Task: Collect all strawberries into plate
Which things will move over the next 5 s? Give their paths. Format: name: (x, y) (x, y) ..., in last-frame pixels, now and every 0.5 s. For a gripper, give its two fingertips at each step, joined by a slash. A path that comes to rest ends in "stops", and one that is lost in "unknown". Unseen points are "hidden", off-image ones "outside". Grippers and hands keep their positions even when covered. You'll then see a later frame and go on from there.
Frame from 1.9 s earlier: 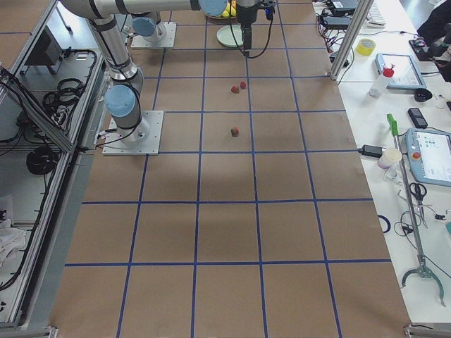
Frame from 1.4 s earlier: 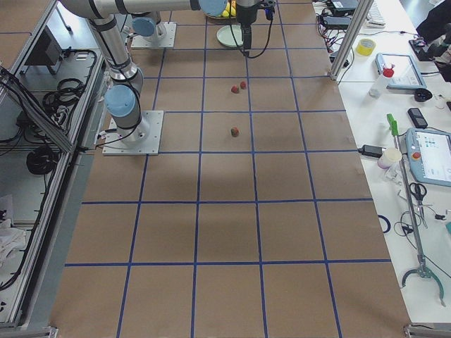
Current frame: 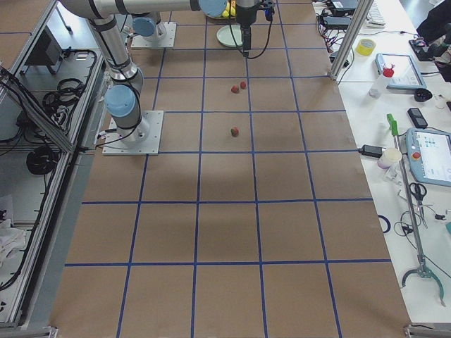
red strawberry: (243, 85) (243, 85) (243, 85) (243, 85) (243, 85) (243, 85) (243, 79) (243, 71) (242, 65) hidden hidden
robot's right gripper: (244, 42)/(246, 56) (244, 42)/(246, 55) (244, 49)/(245, 63) (244, 57)/(245, 73) (251, 66)/(251, 80) (244, 76)/(244, 87) (241, 81)/(241, 89) (241, 80)/(241, 84) (238, 58)/(239, 63) (231, 52)/(232, 57) (230, 45)/(232, 59)

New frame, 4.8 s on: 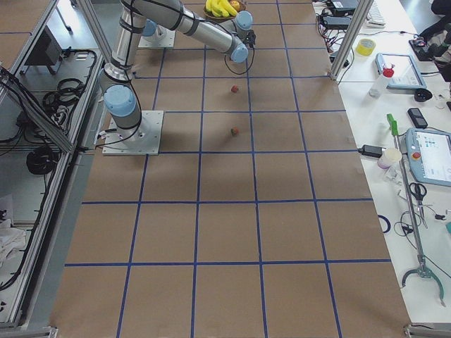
robot's left gripper: outside outside outside/(236, 7) outside/(234, 7) outside/(233, 8) outside/(232, 5) outside/(231, 7) outside/(232, 7) (232, 5)/(236, 12) (240, 22)/(243, 27) (237, 40)/(236, 46)
robot's right gripper: (229, 47)/(231, 58) (238, 50)/(239, 64) (239, 74)/(240, 85) (237, 82)/(237, 92) (233, 87)/(233, 94) (232, 77)/(231, 82) (231, 55)/(230, 61) (230, 52)/(229, 64) (237, 59)/(237, 74) (243, 91)/(247, 102) (241, 119)/(246, 132)

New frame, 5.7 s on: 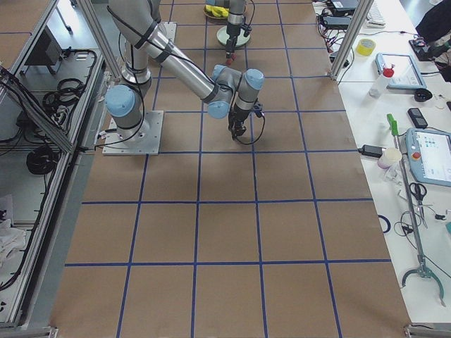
red strawberry: (229, 61) (230, 59) (231, 56) (232, 53) (233, 50) (233, 47) (233, 44) (233, 41) stops
red strawberry: (235, 132) (235, 123) (236, 118) hidden hidden hidden hidden hidden hidden (223, 62) (223, 62)
robot's left gripper: (231, 53)/(227, 58) (230, 57)/(226, 62) (236, 54)/(232, 59) (231, 57)/(228, 62) (231, 59)/(228, 63) (233, 57)/(232, 59) (235, 43)/(234, 45) (240, 28)/(240, 29) (235, 31)/(235, 33) (236, 24)/(237, 29) (246, 28)/(248, 34)
robot's right gripper: (230, 128)/(234, 138) (231, 129)/(233, 134) (232, 102)/(233, 107) (230, 71)/(230, 77) (227, 63)/(227, 69) (226, 58)/(226, 69) (227, 60)/(229, 77) (239, 71)/(243, 85) (251, 42)/(257, 54) (253, 28)/(259, 40) (254, 30)/(255, 42)

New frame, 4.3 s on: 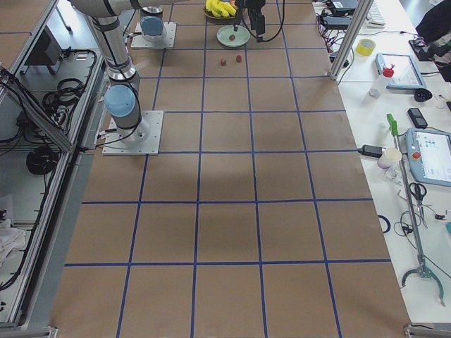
red strawberry: (239, 58) (239, 58) (239, 58) (239, 58) (239, 58) (239, 57) (241, 52) (247, 47) (258, 40) (269, 33) (271, 32)
robot's left gripper: (233, 27)/(234, 31) (242, 24)/(244, 29) (247, 35)/(251, 40) (240, 48)/(245, 54) (235, 54)/(238, 60) (233, 59)/(236, 63) (237, 57)/(238, 59) (240, 43)/(241, 45) (236, 36)/(236, 36) (236, 32)/(236, 32) (245, 18)/(248, 23)
robot's right gripper: (254, 30)/(260, 42) (253, 28)/(257, 41) (254, 31)/(255, 44) (257, 35)/(257, 49) (251, 36)/(250, 49) (249, 36)/(248, 50) (254, 36)/(253, 49) stops

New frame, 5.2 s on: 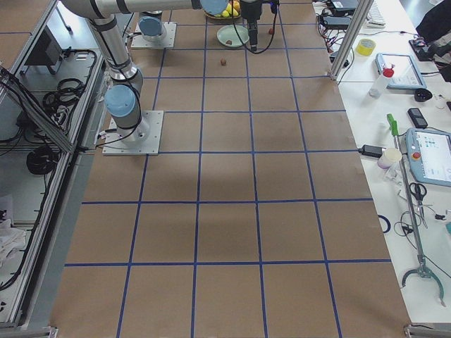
red strawberry: (271, 32) (271, 32) (271, 32) (271, 32) (271, 32) hidden hidden (234, 29) (229, 30) (228, 31) hidden
robot's left gripper: (254, 12)/(256, 20) (265, 16)/(264, 24) (267, 23)/(267, 32) (269, 27)/(269, 35) (269, 29)/(269, 32) (263, 21)/(263, 23) (243, 26)/(244, 28) (236, 26)/(239, 31) (240, 19)/(244, 27) (237, 30)/(242, 39) (232, 40)/(231, 50)

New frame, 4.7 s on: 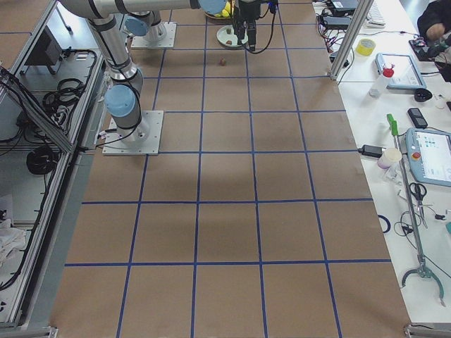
red strawberry: (223, 62) (223, 62) (223, 62) (223, 62) (226, 58) (229, 54) (234, 46) (238, 39) stops
robot's left gripper: (235, 35)/(238, 44) (231, 43)/(226, 52) (225, 48)/(218, 56) (225, 56)/(218, 63) (221, 61)/(217, 65) (226, 58)/(224, 60) (243, 34)/(241, 36) (240, 28)/(240, 30) (234, 25)/(235, 30) (240, 5)/(242, 12) outside

